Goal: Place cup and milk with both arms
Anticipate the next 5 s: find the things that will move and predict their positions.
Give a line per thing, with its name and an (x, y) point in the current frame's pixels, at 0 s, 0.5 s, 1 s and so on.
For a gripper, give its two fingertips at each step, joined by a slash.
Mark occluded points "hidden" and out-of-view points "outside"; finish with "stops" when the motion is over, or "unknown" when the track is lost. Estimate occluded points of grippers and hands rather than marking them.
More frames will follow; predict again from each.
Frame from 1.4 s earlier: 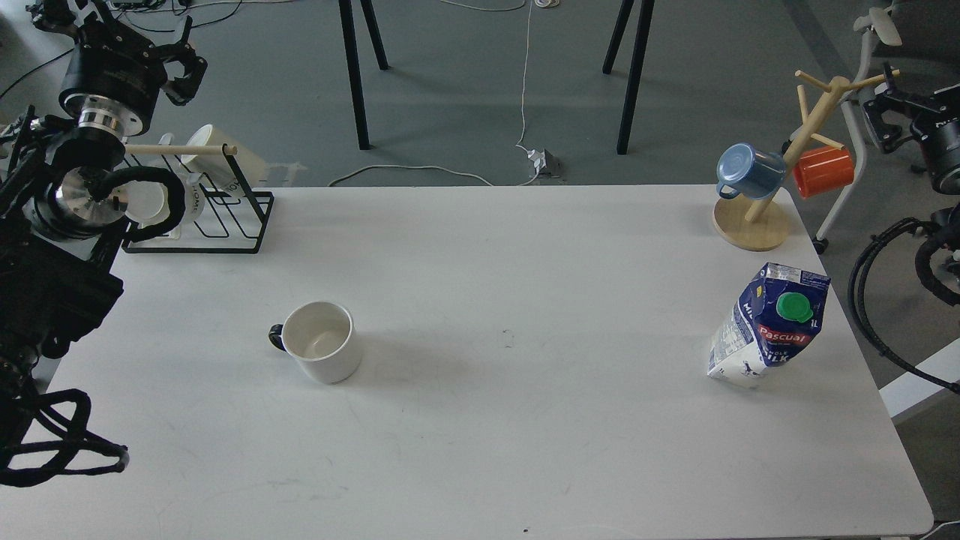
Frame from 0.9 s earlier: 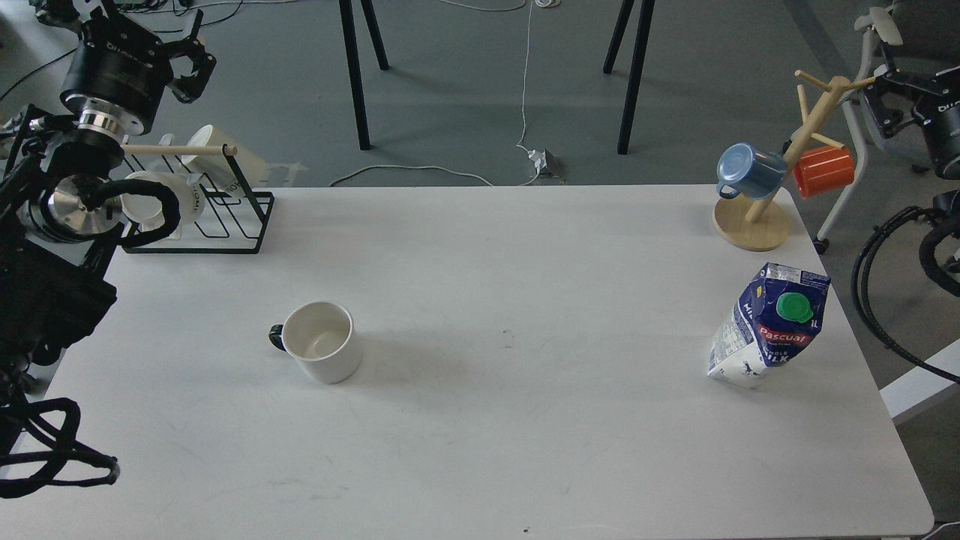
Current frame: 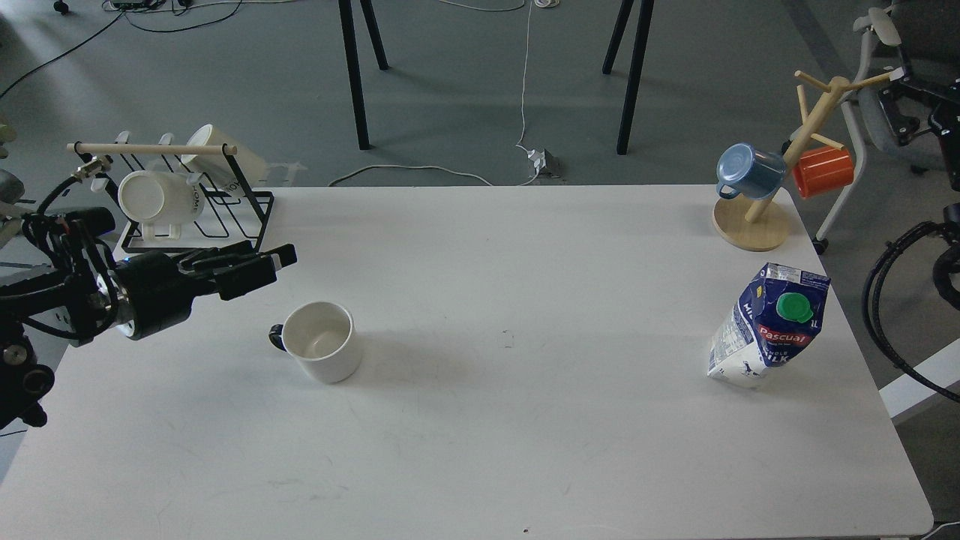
white mug with black handle: (319, 341) (319, 341) (319, 341) (339, 331) (430, 296) (530, 324) (551, 343) (546, 352) stops
robot's left gripper: (286, 266)/(247, 261) (312, 319)/(280, 300) (326, 320)/(303, 308) (315, 315)/(314, 315) (395, 265)/(394, 264) (539, 310)/(537, 309) (531, 332)/(524, 326) (541, 322)/(510, 298) (429, 36)/(429, 98) (163, 2)/(243, 53) (136, 45)/(214, 89)
robot's right gripper: outside/(900, 50) outside/(904, 48) outside/(906, 43) outside/(913, 42) outside/(926, 43) outside/(928, 42) outside/(927, 42) outside/(944, 37) outside/(930, 156) (938, 392)/(853, 406) (850, 388)/(775, 402)

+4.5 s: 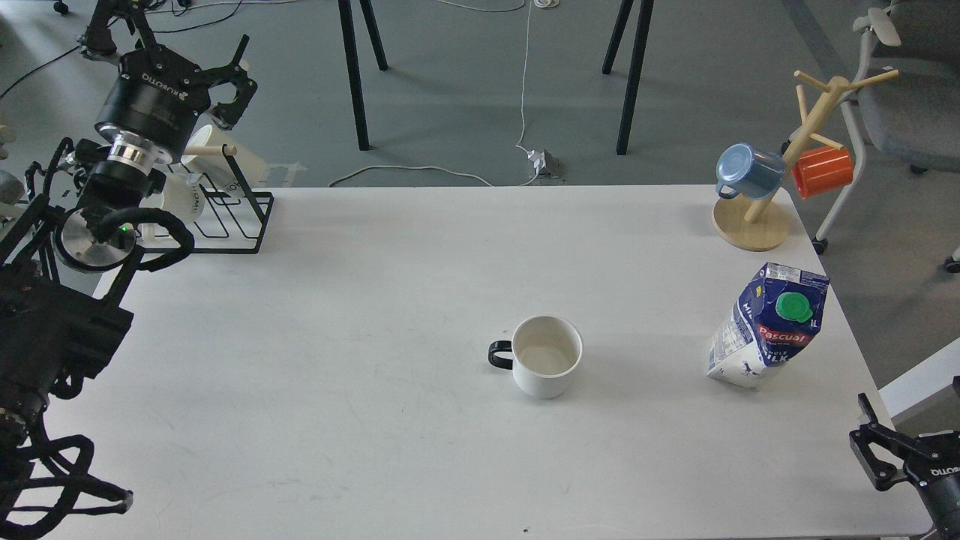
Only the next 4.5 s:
white mug with black handle: (543, 357) (543, 357) (543, 357) (543, 357) (543, 357) (543, 357) (542, 357) (529, 358) stops
blue and white milk carton: (768, 324) (768, 324) (769, 323) (769, 323) (765, 321) (693, 333) (623, 344) (608, 339) stops
robot's left gripper: (156, 6)/(236, 55) (135, 46)/(213, 90) (126, 49)/(205, 93) (123, 58)/(201, 102) (126, 64)/(202, 108) (129, 68)/(204, 112) (126, 78)/(201, 122) (126, 93)/(199, 135) stops
robot's right gripper: (930, 398)/(847, 413) (844, 387)/(770, 401) (784, 368)/(720, 380) (792, 345)/(740, 352) (775, 341)/(751, 344) (731, 332)/(710, 336) (631, 360)/(612, 367) (639, 367)/(580, 388) (650, 385)/(589, 407) (837, 324)/(761, 355)

